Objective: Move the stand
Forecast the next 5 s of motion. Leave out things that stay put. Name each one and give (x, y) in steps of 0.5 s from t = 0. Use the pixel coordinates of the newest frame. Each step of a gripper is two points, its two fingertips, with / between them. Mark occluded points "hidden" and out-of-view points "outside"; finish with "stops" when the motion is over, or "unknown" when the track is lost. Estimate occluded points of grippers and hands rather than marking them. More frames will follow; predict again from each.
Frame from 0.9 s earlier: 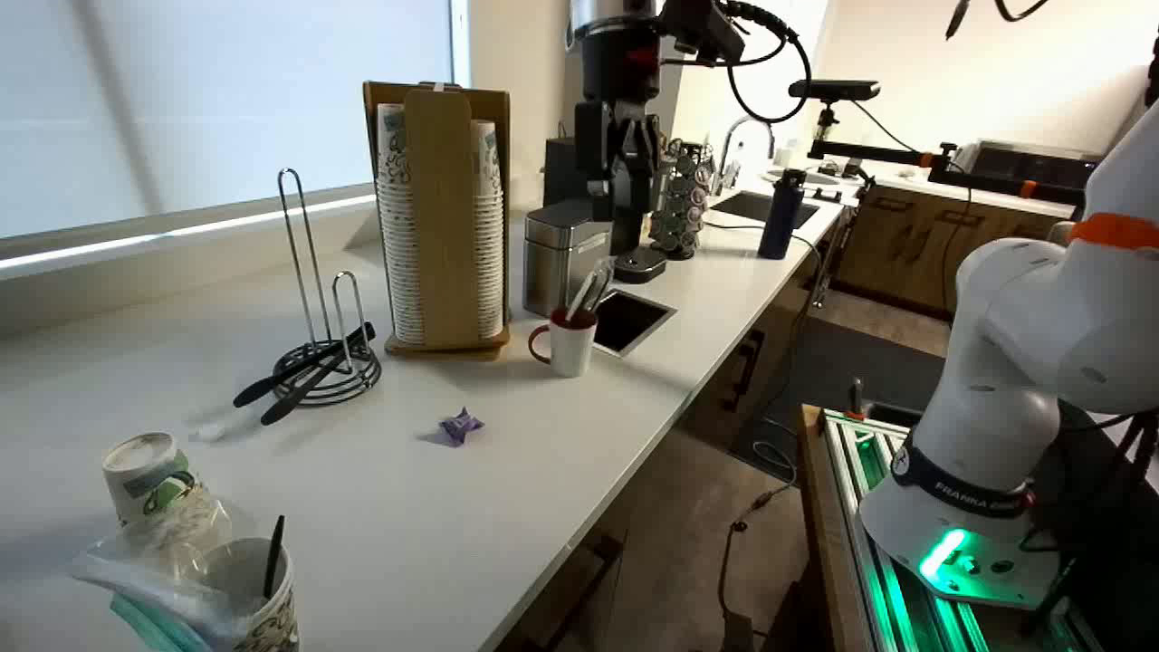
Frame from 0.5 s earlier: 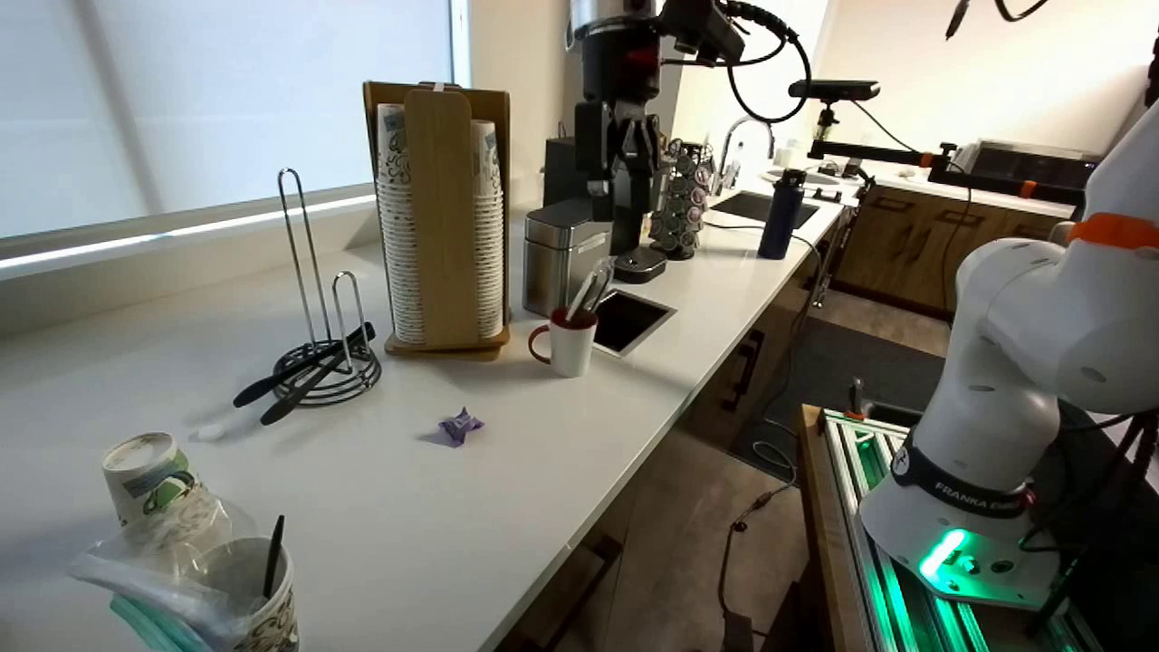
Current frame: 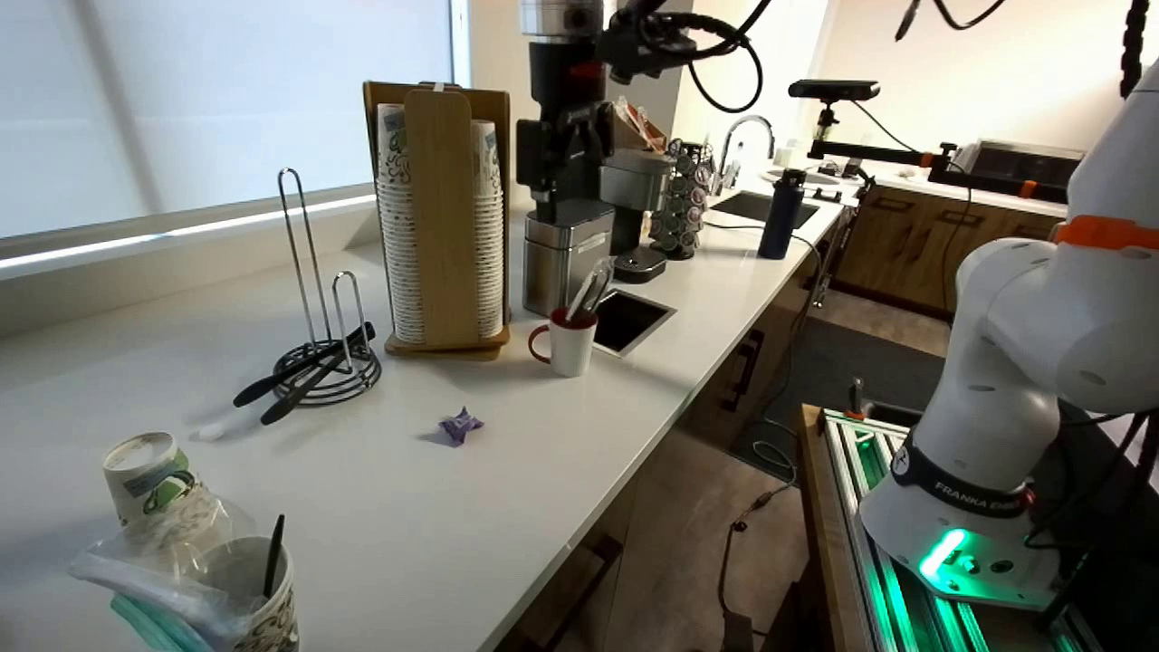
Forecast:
gripper: (590, 198)/(550, 221) (533, 214)/(485, 240) (489, 234)/(441, 256) (470, 230)/(420, 251) (479, 231)/(427, 251) (463, 268)/(402, 281) (469, 257)/(407, 262) (437, 267)/(375, 261) (417, 282)/(356, 270) (392, 291)/(331, 277) (374, 279)/(313, 262)

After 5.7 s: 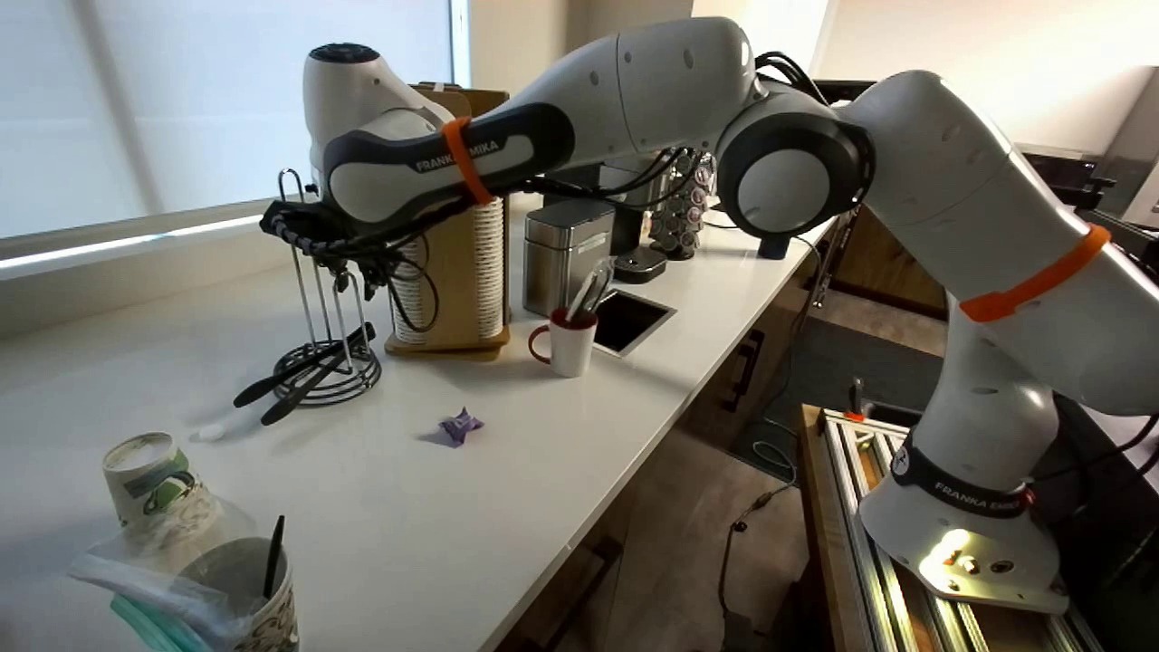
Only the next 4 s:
wire paper towel stand: (324, 322) (322, 321) (320, 319) (345, 325) (348, 331) (353, 370) (372, 390) stops
black tongs: (304, 373) (305, 378) (306, 384) (335, 394) (342, 402) (351, 446) (376, 463) (393, 455) (406, 444)
gripper: (371, 295)/(346, 287) (377, 294)/(372, 293) (372, 287)/(367, 287) (392, 272)/(386, 272) (396, 278)/(390, 278) (397, 317)/(391, 317) (417, 344)/(410, 345) (442, 288)/(399, 285) (441, 220)/(377, 203)

